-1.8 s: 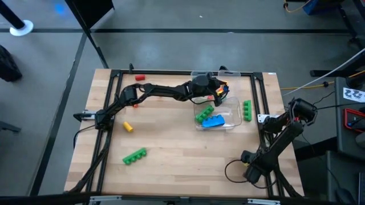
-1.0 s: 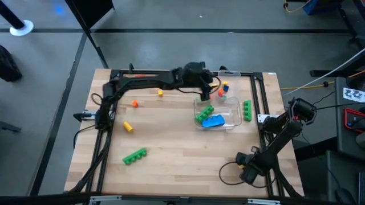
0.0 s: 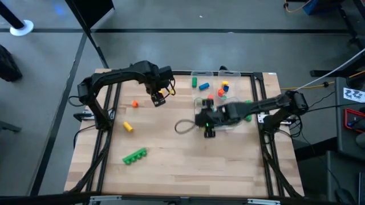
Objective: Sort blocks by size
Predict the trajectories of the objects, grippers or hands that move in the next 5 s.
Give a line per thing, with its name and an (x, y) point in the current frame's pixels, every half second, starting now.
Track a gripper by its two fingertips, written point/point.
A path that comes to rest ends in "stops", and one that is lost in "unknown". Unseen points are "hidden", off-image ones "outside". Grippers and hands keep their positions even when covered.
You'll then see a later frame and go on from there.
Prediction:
small yellow block: (160, 92) (160, 92) (160, 92) (160, 92) (160, 92) hidden hidden hidden hidden hidden (225, 92)
robot's left gripper: (154, 92)/(157, 98) (159, 85)/(165, 88) (161, 89)/(167, 91) (158, 92)/(164, 94) (159, 91)/(165, 92) (161, 91)/(166, 93) (171, 94)/(173, 94) (191, 94)/(192, 94) (208, 81)/(210, 82) (224, 80)/(226, 82) (225, 82)/(226, 85)
robot's right gripper: (200, 121)/(200, 115) (215, 90)/(216, 85) (224, 83)/(226, 78) (223, 85)/(225, 78) (221, 85)/(225, 76) (226, 88)/(229, 80) (229, 88)/(232, 79) (235, 82)/(239, 73) (235, 82)/(239, 74) (240, 82)/(245, 75) (242, 83)/(248, 76)

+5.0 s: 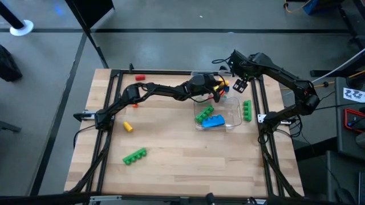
small yellow block: (225, 92) (229, 96) (232, 98) stops
medium red block: (140, 77) hidden hidden (140, 77) (140, 77) (140, 77) hidden hidden (191, 85) (201, 84) (199, 91)
robot's left gripper: (225, 82)/(226, 85) (222, 81)/(225, 86) (191, 71)/(194, 76) (156, 71)/(158, 76) (140, 75)/(142, 80) (138, 76)/(140, 80) (139, 81)/(141, 84) (164, 88)/(165, 90) (196, 84)/(196, 87) (201, 82)/(202, 87) (200, 79)/(203, 85)
robot's right gripper: (242, 83)/(248, 76) (241, 85)/(247, 78) (241, 87)/(246, 80) (239, 88)/(245, 81) (239, 87)/(245, 81) (236, 86)/(242, 79) (238, 92)/(244, 86) (239, 93)/(246, 87) (238, 92)/(245, 87) (241, 94)/(249, 88) (242, 100)/(249, 93)

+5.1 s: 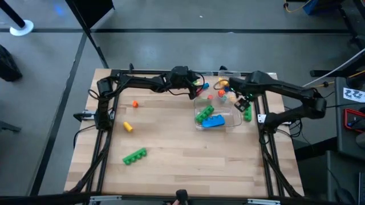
robot's right gripper: (246, 103)/(253, 97) (247, 108)/(256, 105) (247, 104)/(256, 103) (246, 111)/(252, 104) (250, 118)/(254, 111) (251, 111)/(257, 104) (251, 107)/(253, 105) (253, 109)/(253, 109) (250, 109)/(250, 109) (252, 113)/(253, 113) (251, 115)/(251, 115)

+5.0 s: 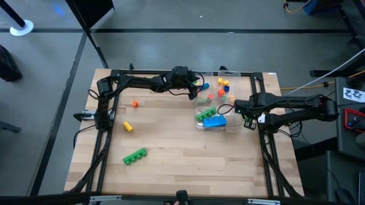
robot's right gripper: (251, 115)/(251, 115) (252, 114)/(252, 114) (250, 114)/(250, 114) (250, 115)/(250, 115) (250, 118)/(250, 118) (249, 118)/(249, 118) (244, 117)/(244, 117) (249, 113)/(249, 113) (249, 113)/(249, 113) (256, 109)/(256, 109) (255, 109)/(255, 109)

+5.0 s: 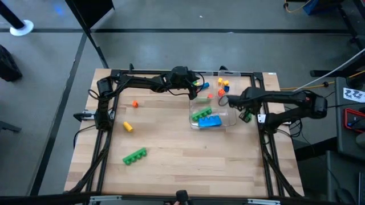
small yellow block: hidden hidden (232, 98) (232, 98) (232, 98) (232, 99) (234, 102) (235, 105) stops
small yellow block: (221, 81) (221, 81) (221, 81) (221, 81) (221, 81) (221, 83) (221, 89) (222, 96) (222, 98) stops
small yellow block: (226, 83) (226, 83) (226, 83) (226, 83) (226, 83) (227, 85) (230, 92) (234, 99) (236, 100) stops
long green block: (248, 110) (248, 110) (248, 110) (248, 112) (248, 117) (248, 117) (248, 121) (248, 125) (248, 127) stops
small clear container: (229, 87) (229, 87) (229, 87) (229, 87) (229, 87) (229, 88) (231, 90) (232, 92) stops
small dark blue block: (226, 89) (226, 89) (226, 89) (226, 89) (226, 89) (227, 90) (231, 93) (235, 97) (236, 100) (235, 103) (234, 103)
small orange block: (221, 92) (221, 92) (221, 92) (221, 92) (221, 92) (221, 93) (223, 97) (225, 100) stops
small teal block: (224, 97) (224, 97) (224, 97) (224, 97) (224, 97) (224, 98) (227, 100) (230, 103) stops
robot's left gripper: (200, 79)/(202, 86) (200, 79)/(202, 86) (200, 79)/(202, 86) (200, 79)/(202, 86) (200, 79)/(202, 86) (200, 79)/(202, 86) (200, 79)/(202, 86) (200, 79)/(202, 86) (200, 79)/(202, 86) (201, 76)/(203, 83) (194, 84)/(196, 92)
robot's right gripper: (255, 109)/(255, 109) (251, 105)/(251, 105) (250, 99)/(250, 99) (250, 101)/(250, 101) (250, 111)/(250, 111) (252, 102)/(252, 102) (251, 107)/(251, 107) (251, 113)/(251, 113) (253, 115)/(254, 115) (251, 99)/(252, 99) (246, 96)/(246, 96)

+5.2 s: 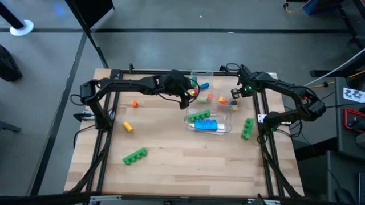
robot's left gripper: (194, 89)/(196, 96) (196, 100)/(197, 108) (200, 116)/(199, 125) (206, 118)/(205, 127) (194, 108)/(195, 117) (191, 108)/(191, 117) stops
robot's right gripper: (244, 95)/(244, 95) (235, 85)/(235, 85) (237, 74)/(237, 74) (239, 90)/(239, 90) (237, 117)/(238, 117) (241, 125)/(242, 123) (243, 127)/(243, 127) (248, 132)/(248, 132) (247, 129)/(247, 129) (242, 136)/(243, 135) (238, 149)/(238, 149)

